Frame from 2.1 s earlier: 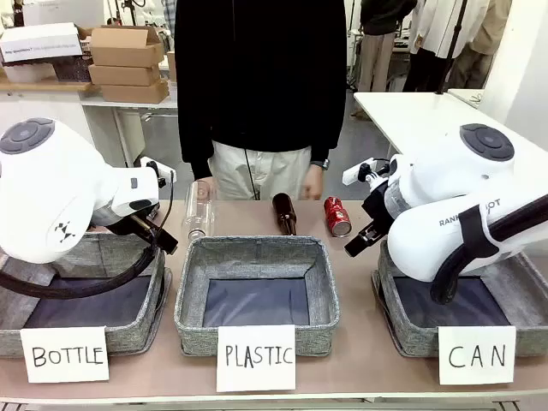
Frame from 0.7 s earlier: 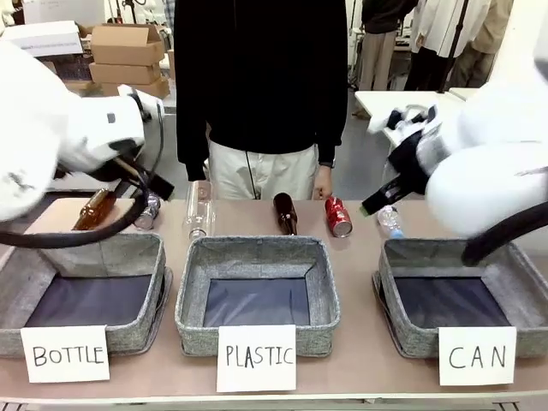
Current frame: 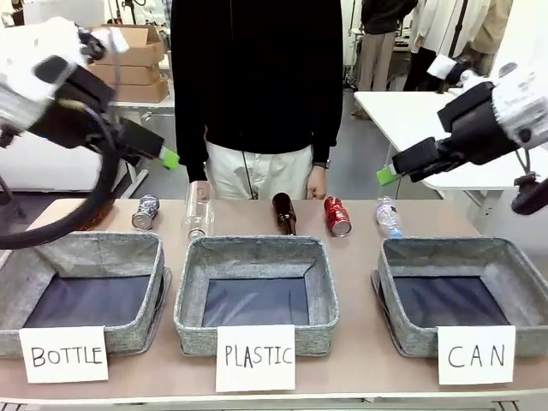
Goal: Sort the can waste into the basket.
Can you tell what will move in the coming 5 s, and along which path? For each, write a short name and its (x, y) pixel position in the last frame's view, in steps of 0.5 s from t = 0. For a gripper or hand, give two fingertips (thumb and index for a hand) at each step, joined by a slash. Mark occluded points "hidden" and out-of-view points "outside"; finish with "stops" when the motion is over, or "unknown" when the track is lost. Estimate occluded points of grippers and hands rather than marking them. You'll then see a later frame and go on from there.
large clear plastic bottle: (200, 211) (200, 211) (198, 212) (203, 194) (233, 97) (249, 61) (259, 259) (255, 301) (252, 297) stops
hand on the left: (210, 198)/(203, 205) (209, 197)/(201, 205) (213, 198)/(192, 204) (215, 180)/(191, 187) (213, 82)/(217, 102) (230, 39)/(235, 56) (241, 211)/(239, 235) (239, 241)/(238, 265) (219, 154)/(210, 158) (203, 201)/(195, 209) (200, 200)/(192, 208)
hand on the right: (308, 197)/(313, 200) (307, 197)/(313, 200) (308, 196)/(313, 200) (308, 196)/(313, 201) (308, 197)/(313, 201) (311, 198)/(316, 201) (313, 196)/(318, 199) (316, 191)/(321, 196) (312, 194)/(317, 198) (296, 198)/(301, 201) (293, 197)/(298, 200)
robot's left gripper: (170, 158)/(138, 157) (70, 89)/(75, 139) (62, 86)/(69, 140) stops
robot's right gripper: (410, 178)/(382, 175) (473, 167)/(492, 121) (477, 169)/(501, 118) (463, 176)/(473, 131) (370, 187)/(341, 174) (380, 200)/(348, 191) (368, 203)/(336, 198) (352, 211)/(322, 210) (351, 219)/(327, 219) (343, 223)/(336, 223) (347, 222)/(332, 223)

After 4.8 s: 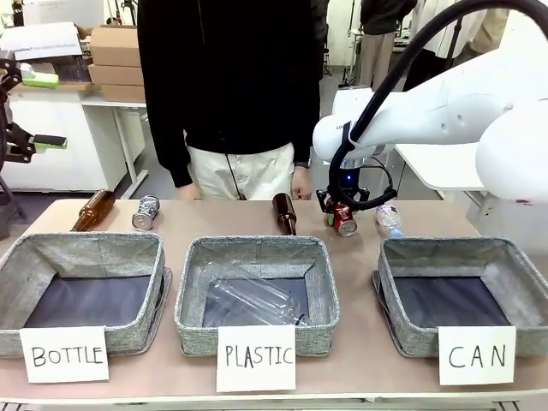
red soda can: (342, 217) (342, 209) (432, 215) (473, 276) (460, 274) (447, 289) (433, 304) stops
brown glass bottle: (93, 212) (93, 212) (93, 212) (93, 212) (115, 179) (132, 159) (148, 138) (82, 280) (79, 297) stops
hand on the left: (200, 200)/(192, 208) (199, 199)/(192, 207) (174, 178)/(165, 182) (109, 214)/(78, 215) (131, 177)/(102, 182) (147, 155)/(120, 165) (164, 134)/(137, 149) (98, 278)/(56, 284) (131, 216)/(103, 228) (221, 194)/(214, 199) (208, 199)/(200, 207)
hand on the right: (294, 197)/(299, 200) (292, 197)/(297, 200) (298, 199)/(303, 203) (303, 199)/(308, 202) (304, 198)/(309, 201) (304, 198)/(310, 201) (305, 198)/(310, 201) (305, 195)/(310, 200) (305, 197)/(310, 201) (301, 199)/(307, 202) (298, 197)/(303, 201)
robot's right gripper: (347, 222)/(332, 223) (348, 217)/(333, 218) (434, 222)/(417, 222) (478, 285)/(463, 286) (477, 270)/(449, 271) (476, 271)/(448, 271) (460, 260)/(434, 255) (446, 203)/(456, 170) (443, 197)/(462, 163) stops

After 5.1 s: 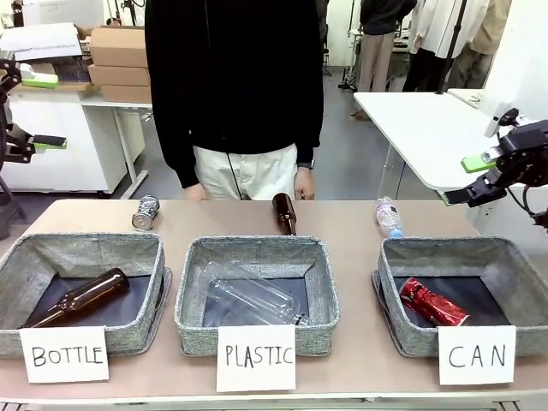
small water bottle with blue cap: (389, 218) (389, 218) (389, 218) (389, 218) (362, 172) (298, 34) (281, 54) (275, 215) (281, 271) (283, 283) (283, 283)
black Pepsi can: (146, 213) (146, 213) (146, 213) (146, 213) (146, 213) (146, 213) (146, 213) (146, 213) (148, 212) (140, 193) (139, 175)
hand on the left: (205, 200)/(198, 208) (201, 200)/(193, 208) (209, 200)/(202, 208) (217, 200)/(210, 207) (218, 199)/(211, 207) (216, 199)/(209, 207) (213, 199)/(206, 207) (210, 199)/(203, 207) stops
hand on the right: (297, 197)/(302, 200) (294, 197)/(299, 200) (330, 207)/(345, 208) (367, 216)/(391, 215) (347, 174)/(369, 173) (284, 43)/(310, 34) (272, 58)/(290, 63) (286, 213)/(297, 231) (282, 263)/(298, 275) (293, 235)/(304, 242) (304, 198)/(309, 201)
robot's left gripper: (60, 86)/(66, 140) (98, 128)/(67, 154) (105, 139)/(70, 158) (105, 139)/(70, 158) (111, 146)/(75, 160) (148, 179)/(116, 184) (155, 205)/(125, 208) (157, 217)/(142, 218) (151, 218)/(148, 218) (155, 214)/(142, 215) (138, 168)/(123, 171)

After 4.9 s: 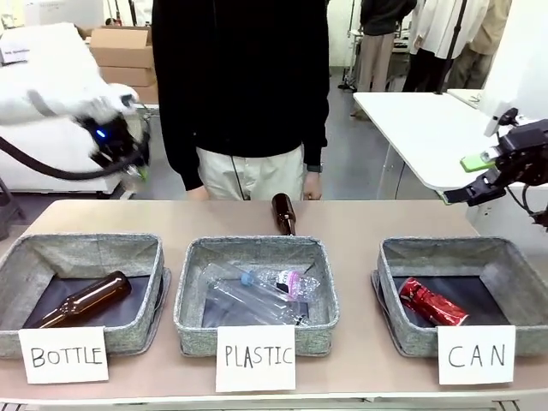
red soda can: (433, 304) (433, 304) (433, 304) (433, 304) (433, 304) (433, 304) (433, 304) (445, 299) stops
black Pepsi can: (132, 174) (169, 180) (206, 187) (243, 193) (402, 259) (432, 248) (435, 261) (440, 313) stops
dark brown glass bottle: (285, 215) (285, 215) (285, 215) (285, 215) (285, 215) (276, 211) (252, 89) (255, 17) stops
hand on the left: (208, 200)/(201, 208) (207, 201)/(200, 208) (206, 201)/(199, 208) (205, 201)/(198, 208) (215, 201)/(208, 208) (215, 200)/(208, 207) (215, 199)/(209, 207) (215, 199)/(208, 207) (215, 199)/(208, 207) (215, 201)/(208, 209) (229, 132)/(229, 142)
hand on the right: (305, 198)/(310, 201) (302, 198)/(307, 202) (299, 198)/(304, 202) (295, 199)/(301, 202) (294, 189)/(307, 203) (269, 207)/(287, 218) (257, 85)/(256, 105) (265, 0)/(252, 21) (265, 1)/(253, 23) (265, 3)/(254, 25) (266, 8)/(261, 28)
robot's left gripper: (145, 180)/(131, 182) (80, 175)/(64, 181) (83, 183)/(67, 188) (251, 204)/(240, 202) (405, 279)/(395, 266) (446, 253)/(433, 242) (451, 265)/(420, 240) (451, 258)/(421, 235) (415, 250)/(381, 229) (269, 138)/(229, 147) (56, 84)/(47, 133)
robot's right gripper: (446, 199)/(463, 166) (447, 199)/(464, 165) (448, 199)/(465, 166) outside outside outside outside outside outside (492, 169)/(487, 143) (428, 132)/(417, 94)

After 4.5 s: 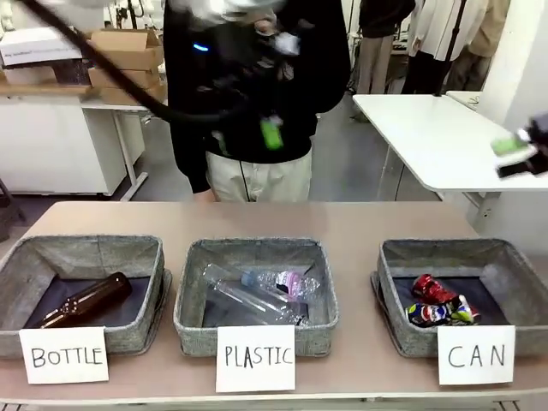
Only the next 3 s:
dark brown glass bottle: (255, 21) (254, 20) (253, 19) (200, 80) (70, 232) (53, 299) (58, 301)
hand on the left: (215, 201)/(208, 209) (229, 132)/(229, 142) (243, 63)/(250, 76) (203, 82)/(203, 91) (80, 234)/(54, 229) (60, 296)/(35, 292) (203, 153)/(199, 162)
hand on the right: (265, 3)/(254, 25) (266, 8)/(261, 28) (267, 13)/(267, 32) (277, 61)/(280, 76) (299, 174)/(304, 180) (301, 196)/(306, 199) (298, 198)/(303, 201)
robot's left gripper: (269, 138)/(229, 147) (56, 84)/(47, 133) (123, 86)/(101, 128) (114, 82)/(93, 125) stops
robot's right gripper: (492, 169)/(487, 143) (428, 132)/(417, 94) stops

